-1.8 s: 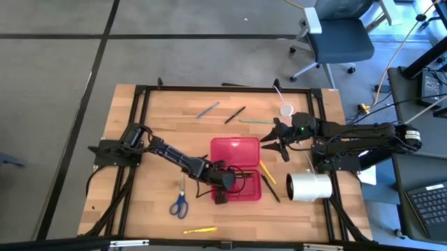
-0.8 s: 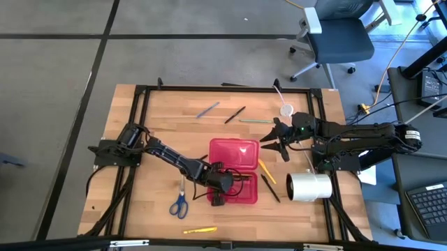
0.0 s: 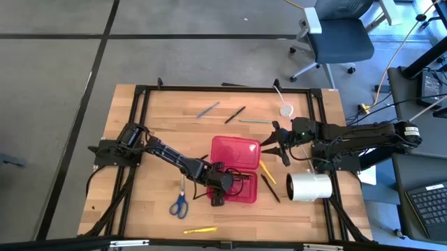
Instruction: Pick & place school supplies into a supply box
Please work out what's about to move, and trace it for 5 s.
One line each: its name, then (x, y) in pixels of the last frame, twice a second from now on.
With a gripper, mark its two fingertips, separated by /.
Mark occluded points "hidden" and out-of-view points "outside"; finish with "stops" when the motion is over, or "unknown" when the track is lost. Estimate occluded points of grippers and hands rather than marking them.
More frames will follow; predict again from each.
black pen: (197, 161) (197, 161) (197, 161) (197, 161) hidden (197, 161) (197, 161) (197, 161) (197, 161) (197, 160) (204, 156)
robot's left gripper: (227, 184)/(227, 191) (228, 184)/(228, 190) (229, 175)/(230, 182) (226, 167)/(227, 174) (207, 154)/(208, 160) (190, 144)/(193, 150) (193, 150)/(195, 155) (198, 156)/(200, 161) (198, 158)/(200, 163) (199, 161)/(199, 161) (208, 153)/(208, 154)
robot's right gripper: (261, 152)/(260, 146) (261, 152)/(259, 146) (261, 151)/(259, 146) (261, 152)/(260, 146) (263, 146)/(263, 140) (265, 143)/(266, 137) stops

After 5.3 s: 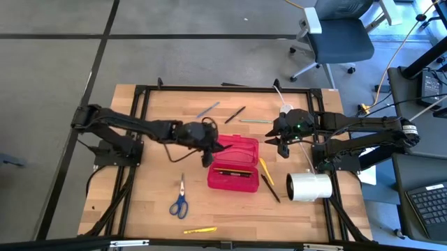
black pen: (220, 150) (235, 165) (235, 177) (232, 183) (232, 185) (232, 185) (230, 184) (230, 177) stops
robot's left gripper: (224, 148)/(224, 149) (239, 166)/(239, 166) (238, 177)/(238, 177) (238, 184)/(238, 184) (237, 186)/(237, 187) (237, 185)/(237, 187) (239, 184)/(238, 189) (228, 155)/(228, 161) (219, 145)/(220, 150) (211, 133)/(212, 138) (211, 134)/(212, 139)
robot's right gripper: (265, 142)/(266, 136) (266, 143)/(267, 137) (268, 144)/(268, 138) (268, 144)/(268, 138) (268, 144)/(269, 138) (268, 144)/(269, 138) (268, 144)/(269, 138) (268, 144)/(269, 139) (266, 143)/(268, 138) (265, 153)/(267, 148) (265, 160)/(268, 156)

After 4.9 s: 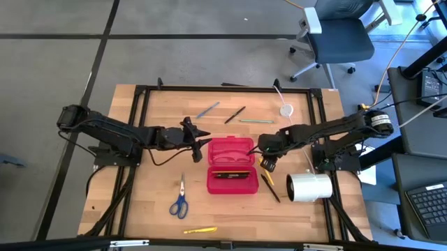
robot's right gripper: (265, 159)/(267, 154) (265, 166)/(267, 161) (264, 171)/(267, 167) (266, 169)/(268, 167) (270, 167)/(271, 166) (270, 169)/(271, 167) (269, 172)/(269, 169) (265, 173)/(264, 166) (265, 174)/(264, 167) (266, 171)/(266, 169) (270, 166)/(270, 164)

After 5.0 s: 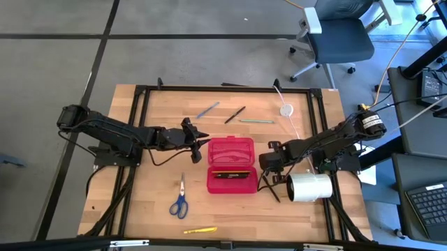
yellow pen: hidden hidden (239, 163) (240, 176) (241, 182) (241, 182) (241, 180) stops
robot's right gripper: (270, 166)/(270, 164) (257, 159)/(257, 156) (230, 166)/(229, 164) (231, 181)/(231, 178) (233, 185)/(233, 182) (233, 186)/(232, 181) (232, 186)/(231, 180) (236, 179)/(236, 172) (258, 178)/(259, 171) (264, 178)/(266, 172) (265, 180)/(267, 174)

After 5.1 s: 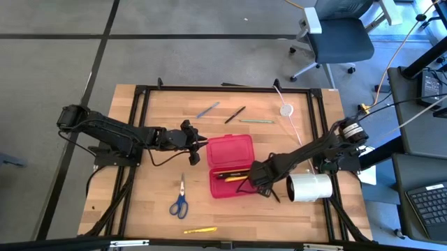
black pen: (271, 188) (271, 189) (273, 184) (274, 178) (275, 171) (266, 164) (245, 165) (234, 175) (233, 181) (236, 185) (238, 188)
robot's right gripper: (264, 181)/(267, 174) (262, 184)/(264, 178) (265, 180)/(265, 179) (265, 173)/(265, 172) (265, 165)/(266, 164) (260, 159)/(261, 157) (239, 157)/(239, 156) (231, 176)/(231, 175) (228, 180)/(228, 179) (227, 188)/(226, 187) (228, 190)/(227, 189)

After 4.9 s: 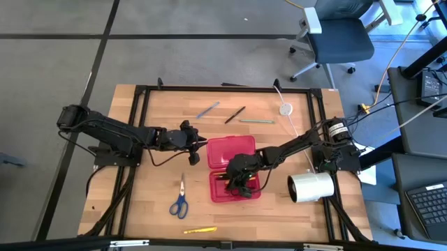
robot's left gripper: (207, 140)/(208, 143) (207, 140)/(208, 143) (207, 140)/(208, 143) (207, 140)/(208, 143) (208, 148)/(208, 150) (211, 162)/(211, 163) (212, 185)/(212, 185) (212, 183)/(212, 185) (212, 175)/(211, 186) (211, 183)/(209, 194) (215, 204)/(214, 214)
robot's right gripper: (228, 190)/(227, 189) (228, 191)/(227, 188) (228, 191)/(227, 187) (233, 184)/(232, 179) (255, 171)/(254, 166) (262, 158)/(263, 153) stops

